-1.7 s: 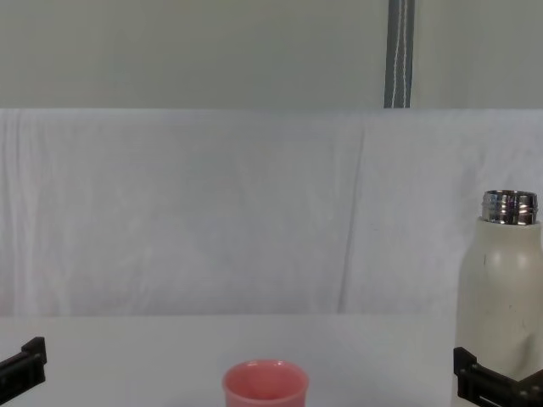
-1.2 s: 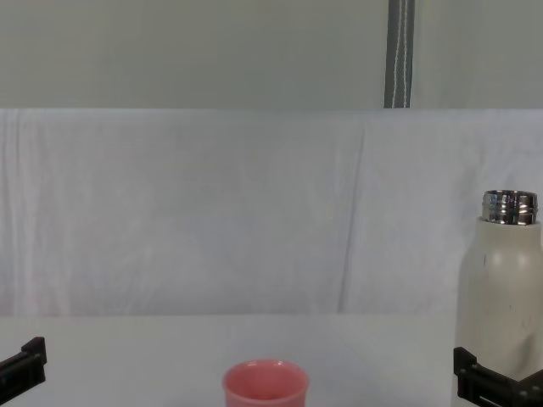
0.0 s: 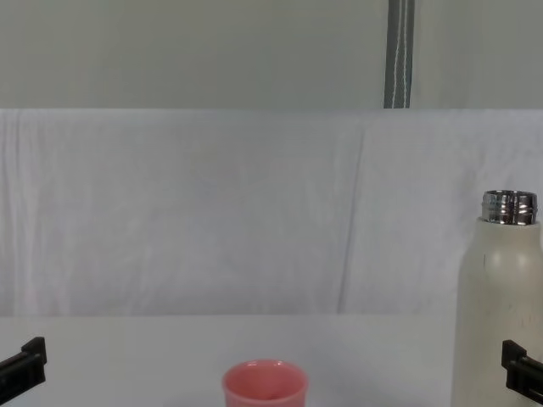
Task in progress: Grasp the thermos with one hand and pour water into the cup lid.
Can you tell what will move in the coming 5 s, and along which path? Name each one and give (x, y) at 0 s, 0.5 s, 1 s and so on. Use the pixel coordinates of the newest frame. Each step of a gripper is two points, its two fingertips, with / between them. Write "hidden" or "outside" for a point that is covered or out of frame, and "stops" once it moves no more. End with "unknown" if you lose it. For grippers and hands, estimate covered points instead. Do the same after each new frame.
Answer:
cream thermos bottle: (502, 314) (502, 314) (502, 314) (501, 314) (497, 313) (496, 313) (499, 308) (500, 291) (472, 295) (437, 305) (402, 315)
right gripper: (507, 353)/(541, 337) (491, 354)/(541, 338) (473, 351)/(541, 336) (461, 345)/(541, 331) (451, 338)/(532, 326) (447, 336)/(526, 327) (452, 331)/(528, 321) (455, 314)/(528, 293) (435, 321)/(497, 283) (410, 335)/(460, 277) (385, 350)/(422, 272)

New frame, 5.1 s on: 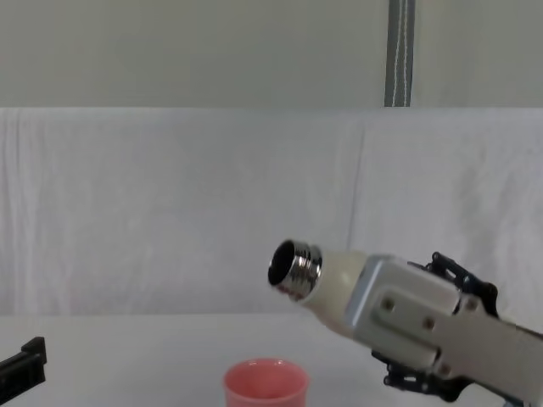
cream thermos bottle: (395, 317) (402, 326) (409, 335) (412, 328) (414, 324) (416, 322) (418, 321) (419, 318) (417, 309) (421, 295) (424, 281)
right gripper: (380, 353)/(414, 271) (394, 360)/(412, 282) (407, 367)/(410, 292) (412, 362)/(411, 284) (414, 361)/(411, 281) (416, 360)/(411, 279) (417, 360)/(412, 277) (418, 357)/(413, 275) (411, 346)/(419, 267) (410, 331)/(428, 254) (408, 316)/(437, 242)

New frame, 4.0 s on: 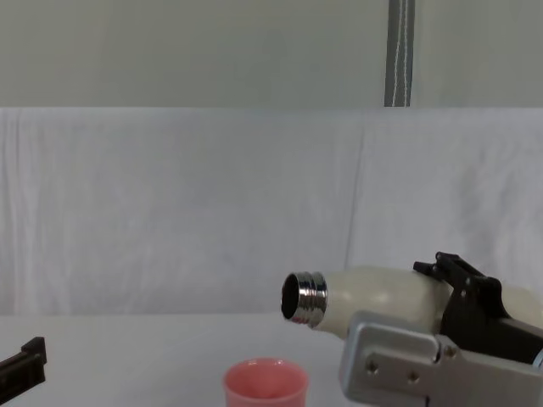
cream thermos bottle: (417, 309) (421, 295) (424, 281) (428, 266) (464, 272) (500, 277) (522, 293) (526, 302) (525, 305) stops
right gripper: (411, 346)/(419, 267) (410, 331)/(428, 254) (408, 316)/(437, 242) (406, 301)/(446, 229) (431, 297)/(486, 248) (456, 293)/(527, 267) (478, 305)/(541, 294) (483, 314)/(541, 306) (481, 320)/(541, 313) stops

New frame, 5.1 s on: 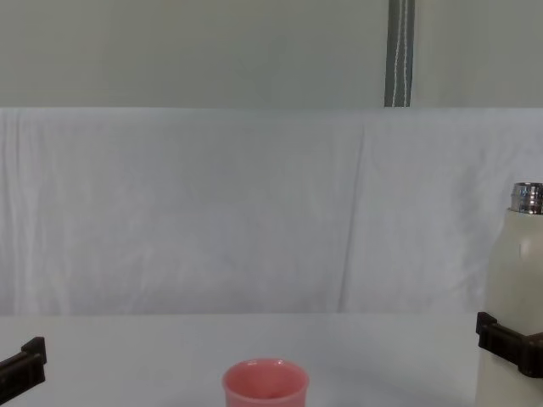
right gripper: (481, 323)/(541, 315) (480, 324)/(541, 316) (480, 325)/(541, 316) (484, 321)/(541, 311) (489, 328)/(541, 316) (493, 333)/(541, 321) (504, 340)/(541, 327) (512, 348)/(541, 333) (496, 368)/(541, 350) (456, 395)/(541, 375) (444, 398)/(533, 377)

